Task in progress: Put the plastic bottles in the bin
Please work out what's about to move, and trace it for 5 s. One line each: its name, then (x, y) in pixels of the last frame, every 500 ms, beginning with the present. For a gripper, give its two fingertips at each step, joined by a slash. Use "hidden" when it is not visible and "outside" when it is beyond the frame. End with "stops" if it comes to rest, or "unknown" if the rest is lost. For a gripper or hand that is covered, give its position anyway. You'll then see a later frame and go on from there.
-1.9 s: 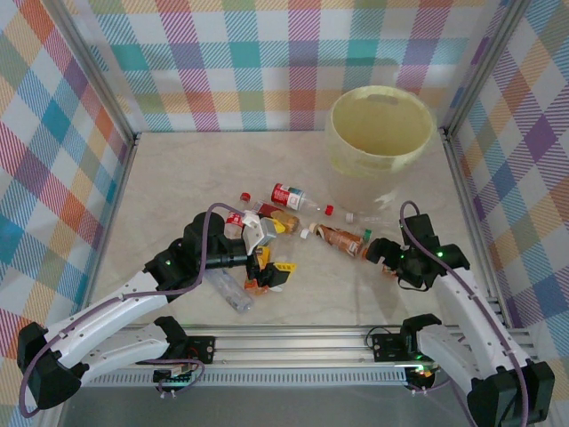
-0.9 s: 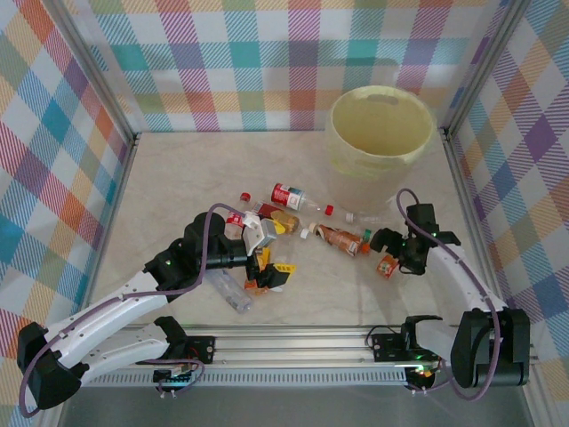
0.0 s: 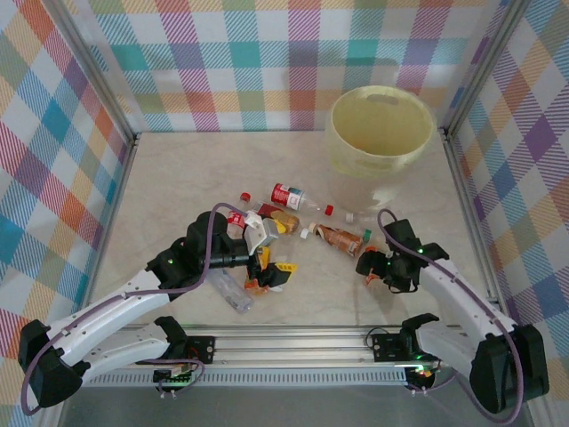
clear bottle with orange cap and label: (375, 278) (375, 278) (375, 279) (374, 279) (372, 264) (366, 228) (360, 166) (365, 122) (380, 108) (371, 122) (365, 140)
robot's right gripper: (363, 269)/(389, 280) (366, 268)/(388, 275) (364, 269)/(387, 275) (365, 271)/(384, 275) (364, 264)/(381, 267) (356, 231)/(371, 233) (349, 167)/(366, 167) (354, 101)/(374, 102) (377, 88)/(395, 91) (363, 126)/(380, 128) (358, 137)/(379, 140)

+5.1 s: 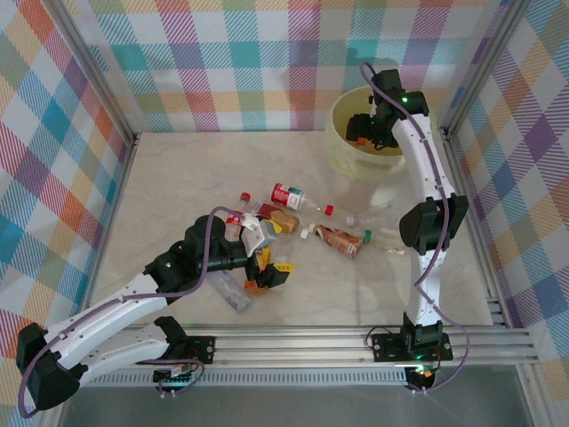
square clear bottle with green neck band: (386, 239) (386, 239) (386, 239) (386, 239) (386, 239) (386, 239) (385, 239) (383, 242) (379, 252) (375, 257) (374, 250)
robot's right gripper: (354, 136)/(381, 140) (361, 117)/(395, 125) (373, 137)/(409, 144) (374, 207)/(407, 216) (372, 219)/(401, 231) (378, 214)/(404, 228) (377, 213)/(403, 226) (376, 217)/(402, 230) (373, 240)/(397, 253) (363, 261)/(387, 270) (368, 266)/(385, 271)

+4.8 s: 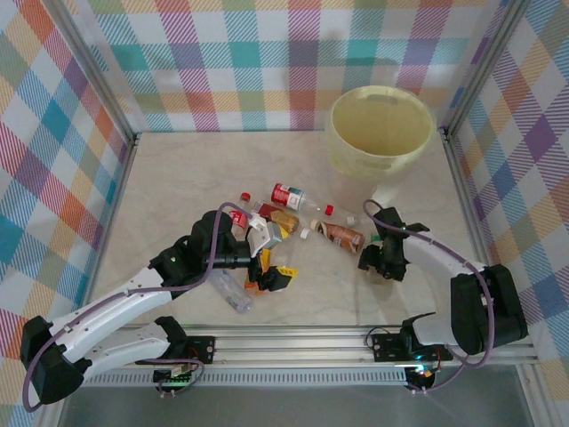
square clear bottle with green neck band: (376, 258) (371, 237) (367, 209) (372, 151) (377, 106) (383, 122) (375, 152) (374, 154) stops
brown coffee bottle: (339, 235) (336, 238) (334, 241) (332, 245) stops
robot's left gripper: (288, 237)/(297, 272) (288, 237)/(297, 272) (288, 237)/(297, 272) (284, 228)/(296, 263) (297, 196)/(313, 232) (297, 200)/(314, 235) (286, 194)/(308, 223) (284, 192)/(307, 220) (291, 200)/(310, 231) (300, 211)/(311, 248) (276, 237)/(287, 273)
robot's right gripper: (366, 267)/(387, 274) (368, 256)/(386, 261) (352, 224)/(366, 227) (354, 154)/(371, 156) (365, 119)/(384, 123) (372, 131)/(390, 137) (367, 132)/(394, 141) (375, 129)/(406, 135) (349, 207)/(377, 205) (337, 243)/(363, 240) (326, 248)/(353, 243)

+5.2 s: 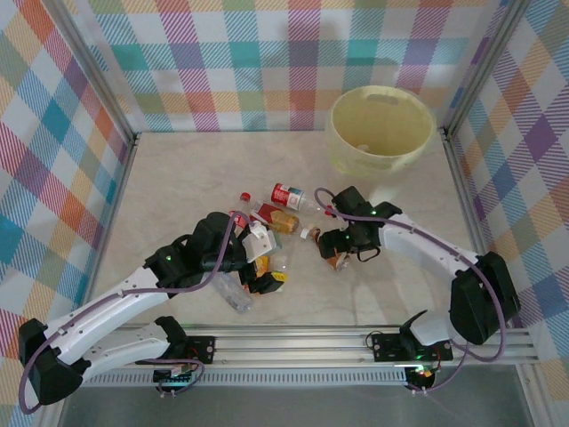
brown coffee bottle: (331, 248) (331, 248) (329, 248) (332, 243) (342, 200) (352, 156) (378, 118) (384, 120) (377, 141) (380, 149) (384, 151)
robot's left gripper: (275, 240)/(286, 275) (277, 239)/(288, 274) (278, 240)/(288, 275) (281, 235)/(293, 269) (298, 206)/(314, 237) (301, 200)/(318, 229) (296, 200)/(315, 227) (293, 200)/(314, 225) (292, 204)/(315, 226) (294, 205)/(316, 228) (300, 209)/(317, 238)
robot's right gripper: (326, 250)/(353, 244) (319, 255)/(343, 246) (322, 261)/(340, 253) (327, 254)/(343, 248) (335, 224)/(352, 219) (342, 174)/(363, 171) (370, 128)/(392, 130) (374, 124)/(393, 128) (367, 138)/(391, 143) (371, 128)/(400, 134) (391, 155)/(424, 161)

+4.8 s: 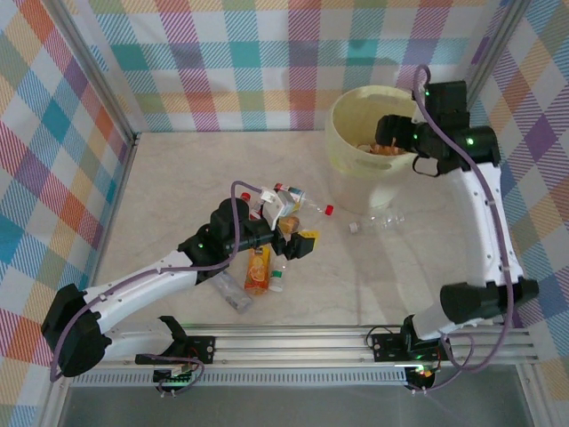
unlabelled clear bottle with white cap: (377, 222) (377, 222) (377, 222) (377, 222) (377, 222) (377, 222) (378, 223) (387, 222) (406, 217) (426, 187) (424, 143)
robot's left gripper: (300, 207)/(318, 234) (299, 212)/(314, 244) (290, 219)/(307, 249) (290, 218)/(307, 249) (293, 222)/(309, 252) (294, 223)/(309, 253) (294, 224)/(310, 254) (294, 224)/(310, 254) (289, 218)/(306, 248) stops
robot's right gripper: (385, 130)/(417, 135) (390, 191)/(420, 202) (381, 207)/(405, 227) (386, 215)/(403, 240) (389, 209)/(401, 234) (387, 208)/(396, 231) (383, 211)/(391, 231) (388, 211)/(394, 227) (413, 207)/(421, 222) (443, 171)/(456, 184) (438, 115)/(453, 127)

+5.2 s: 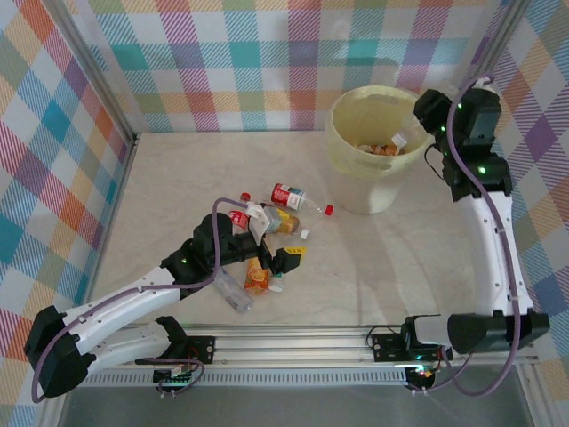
unlabelled clear bottle with white cap: (419, 125) (393, 127) (381, 133) (374, 137) hidden hidden hidden hidden (373, 155) stops
robot's left gripper: (289, 219)/(306, 249) (288, 219)/(306, 248) (289, 220)/(306, 249) (290, 219)/(307, 248) (290, 219)/(307, 249) (282, 216)/(300, 248) (274, 209)/(293, 242) (242, 248)/(259, 281) (241, 252)/(259, 284) stops
robot's right gripper: (428, 97)/(443, 108) (398, 101)/(412, 110) (378, 122)/(398, 133) (379, 116)/(405, 128) (366, 135)/(398, 141) (310, 192)/(336, 183) (297, 212)/(319, 207) (283, 245)/(308, 248) (273, 247)/(297, 253) (271, 250)/(294, 256) (273, 250)/(293, 255)

